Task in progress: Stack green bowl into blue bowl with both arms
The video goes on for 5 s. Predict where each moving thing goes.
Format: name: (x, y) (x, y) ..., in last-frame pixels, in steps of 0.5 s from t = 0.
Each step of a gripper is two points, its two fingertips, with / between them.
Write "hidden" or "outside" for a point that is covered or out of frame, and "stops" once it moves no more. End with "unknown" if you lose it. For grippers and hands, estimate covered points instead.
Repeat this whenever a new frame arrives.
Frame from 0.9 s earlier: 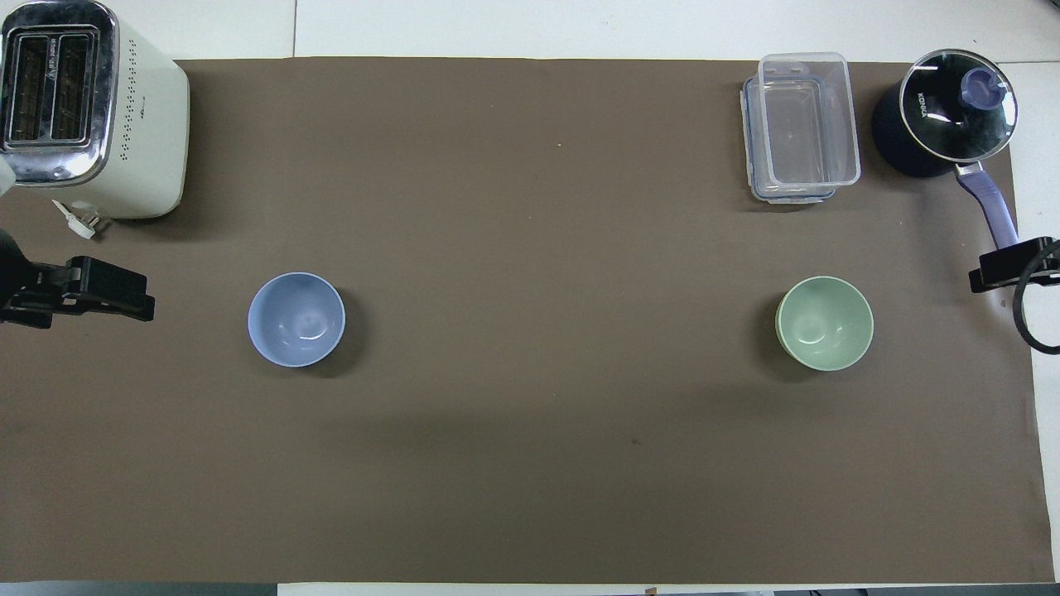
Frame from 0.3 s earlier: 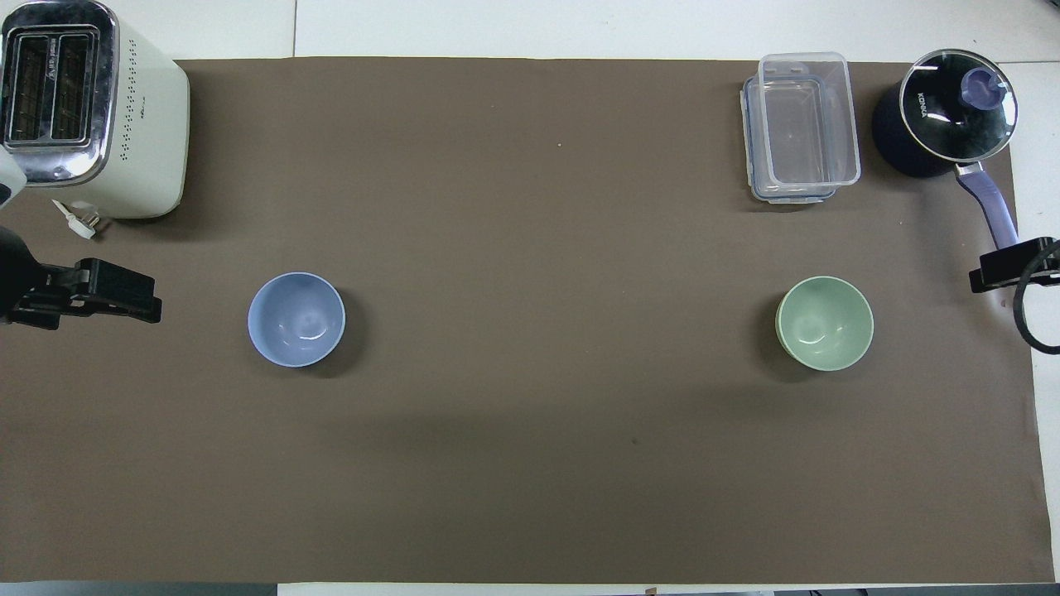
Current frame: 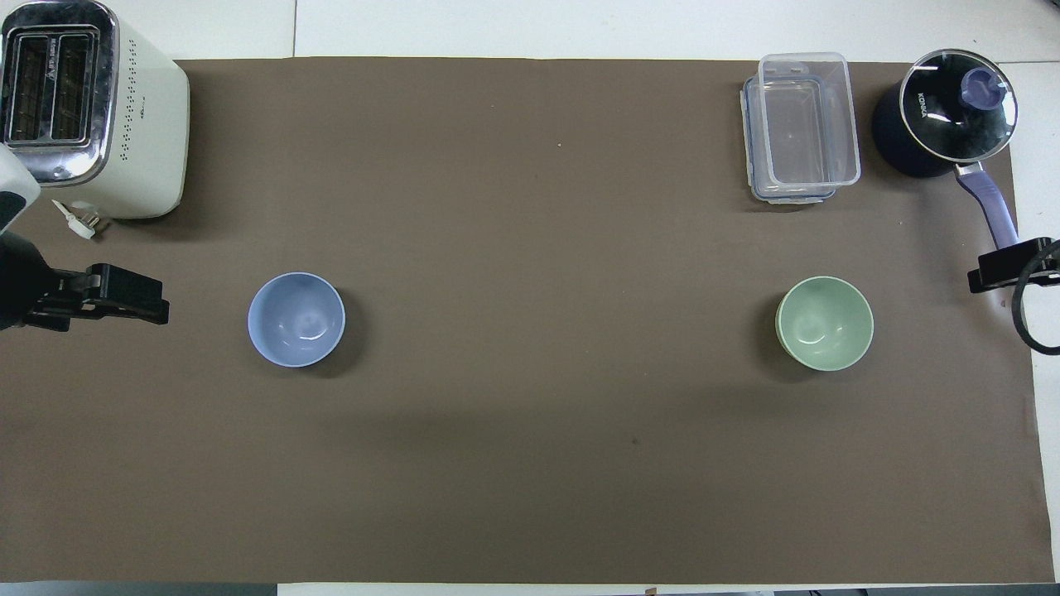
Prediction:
blue bowl: (296, 320) (296, 320) (296, 320) (296, 320) (300, 321) (346, 303) (474, 333) (528, 348) stops
green bowl: (825, 323) (825, 323) (825, 323) (825, 323) (824, 324) (847, 311) (859, 293) (846, 283) (827, 279) (678, 283) (565, 302)
robot's left gripper: (153, 309)/(60, 317) (218, 319)/(145, 322) (267, 319)/(209, 319) (275, 322)/(224, 321) (273, 322)/(250, 320) (269, 287)/(266, 287) (458, 328)/(456, 327) (486, 335)/(483, 335) (493, 329)/(449, 326) (303, 286)/(230, 292) (190, 280)/(106, 286)
robot's right gripper: outside/(978, 280) (973, 301)/(899, 303) (903, 304)/(844, 312) (889, 307)/(842, 315) (869, 317)/(845, 321) (876, 304)/(872, 305) (935, 280)/(931, 281) (895, 275)/(891, 275) (870, 274)/(866, 275) (693, 274)/(688, 274) (609, 307)/(606, 306)

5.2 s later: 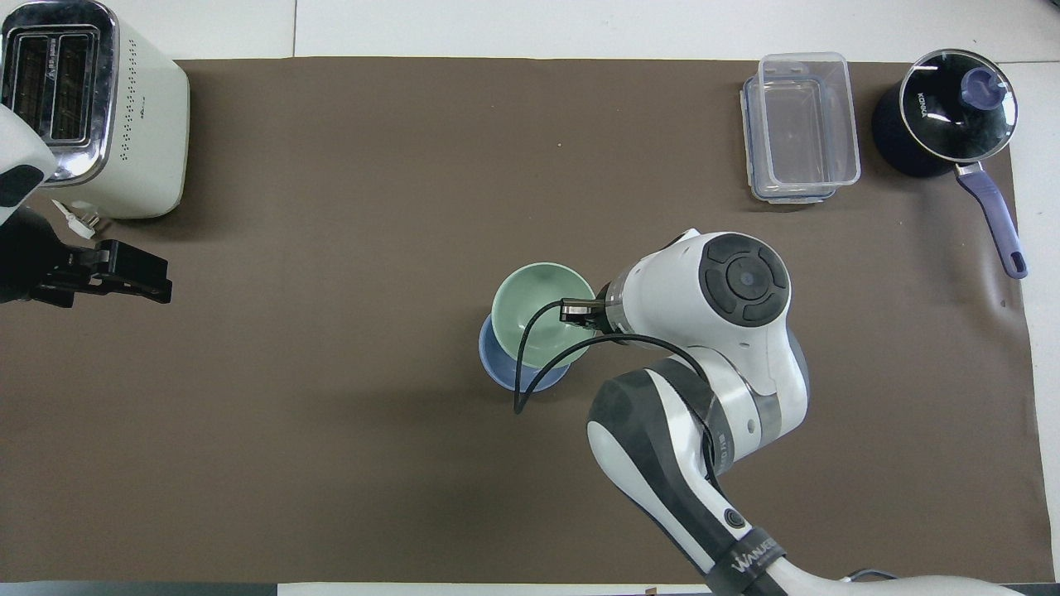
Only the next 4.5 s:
green bowl: (545, 315) (530, 338) stops
robot's left gripper: (157, 287)/(65, 293) (152, 284)/(62, 289) (129, 272)/(38, 277) stops
robot's right gripper: (592, 320)/(588, 320) (577, 342)/(573, 342) (576, 340)/(573, 340) (569, 347)/(566, 347) (569, 347)/(566, 347) (582, 345)/(557, 344) (619, 312)/(558, 306) (815, 245)/(733, 237) (1017, 265)/(919, 266) (1023, 276)/(928, 279)

